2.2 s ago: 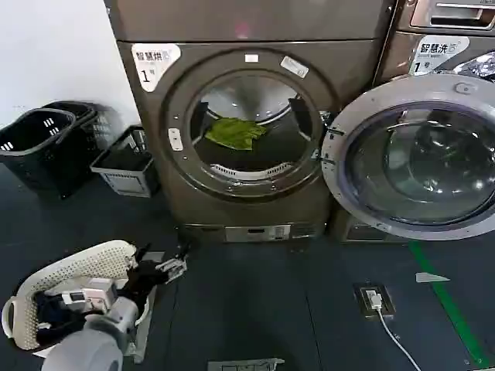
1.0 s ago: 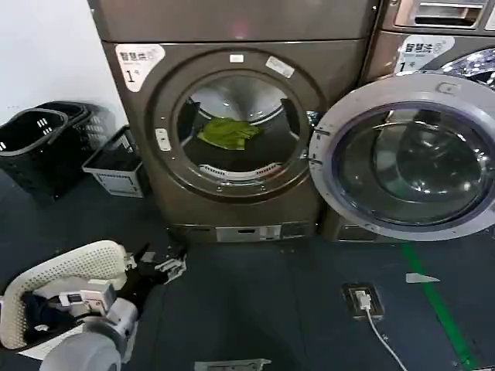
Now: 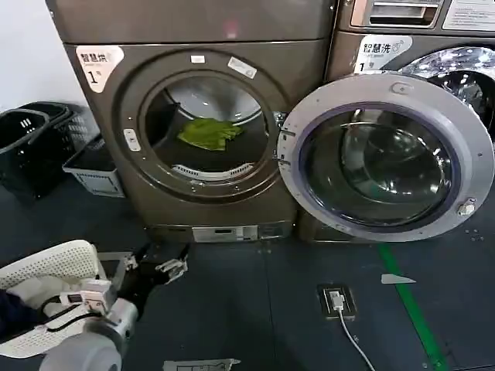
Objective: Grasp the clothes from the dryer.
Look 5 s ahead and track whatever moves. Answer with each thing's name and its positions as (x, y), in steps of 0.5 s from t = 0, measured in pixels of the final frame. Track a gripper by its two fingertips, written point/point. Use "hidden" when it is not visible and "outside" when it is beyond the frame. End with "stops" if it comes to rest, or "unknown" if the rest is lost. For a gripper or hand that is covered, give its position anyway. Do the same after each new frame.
green cloth: (209, 134) (199, 134) (197, 133) (196, 134) (195, 138) (195, 141) (195, 145) (192, 150) (190, 156) (188, 161) (186, 167)
robot's left gripper: (163, 244)/(192, 247) (164, 243)/(192, 246) (165, 243)/(193, 245) (165, 242)/(194, 245) (163, 240)/(192, 243) (161, 234)/(191, 236) (157, 231)/(187, 232) stops

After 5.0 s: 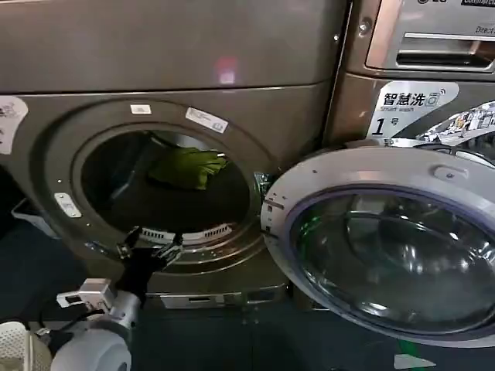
green cloth: (186, 167) (181, 174) (177, 184) hidden hidden hidden hidden hidden hidden hidden hidden
robot's left gripper: (156, 228)/(186, 229) (156, 228)/(186, 229) (156, 228)/(186, 229) (156, 228)/(186, 228) (156, 226)/(186, 227) (161, 219)/(190, 220) (173, 195)/(200, 195) (186, 173)/(210, 172) (192, 159)/(215, 159) (199, 153)/(221, 155) (214, 158)/(233, 167)

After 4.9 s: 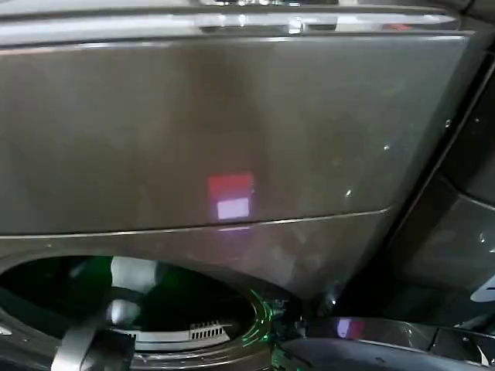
robot's left gripper: (209, 157)/(229, 164) (221, 163)/(235, 178) (218, 169)/(225, 188) (213, 179)/(213, 199) (206, 189)/(201, 208) (204, 201)/(200, 220) (205, 216)/(204, 221) (207, 218)/(207, 218) (212, 218)/(212, 218) (233, 198)/(233, 198) (227, 170)/(227, 170)

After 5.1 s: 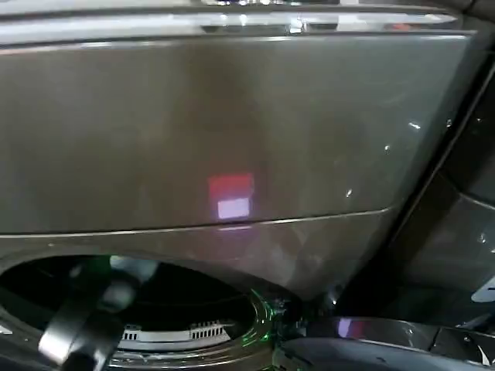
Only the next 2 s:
robot's left gripper: (226, 166)/(226, 166) (211, 151)/(211, 151) (186, 172)/(186, 172) (178, 180)/(178, 180) (177, 179)/(177, 179)

